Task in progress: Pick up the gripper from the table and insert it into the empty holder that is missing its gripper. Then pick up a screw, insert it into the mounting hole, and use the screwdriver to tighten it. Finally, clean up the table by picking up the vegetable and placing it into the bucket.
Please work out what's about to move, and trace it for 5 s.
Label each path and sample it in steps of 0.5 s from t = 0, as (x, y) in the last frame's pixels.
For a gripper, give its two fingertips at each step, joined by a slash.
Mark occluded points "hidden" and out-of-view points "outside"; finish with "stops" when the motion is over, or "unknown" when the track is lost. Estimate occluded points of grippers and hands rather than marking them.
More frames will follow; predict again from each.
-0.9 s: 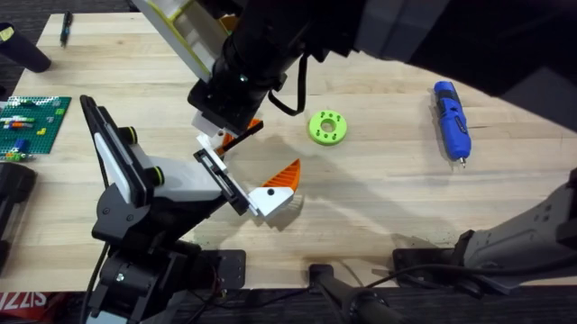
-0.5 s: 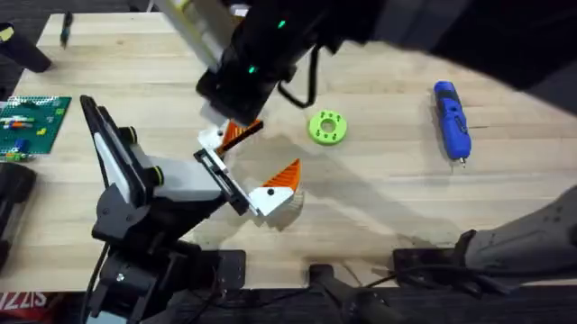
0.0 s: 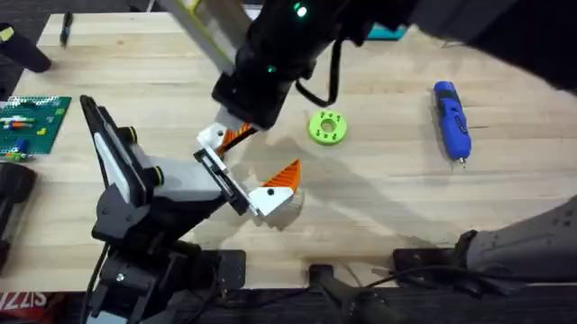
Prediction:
right gripper: (230, 125)/(240, 132) (224, 131)/(234, 138) (219, 136)/(229, 143) (218, 137)/(228, 144) (215, 136)/(225, 142) (213, 136)/(223, 143) (211, 137)/(221, 144) (210, 137)/(220, 144) (206, 137)/(216, 146) (217, 121)/(228, 133) (260, 81)/(272, 93)

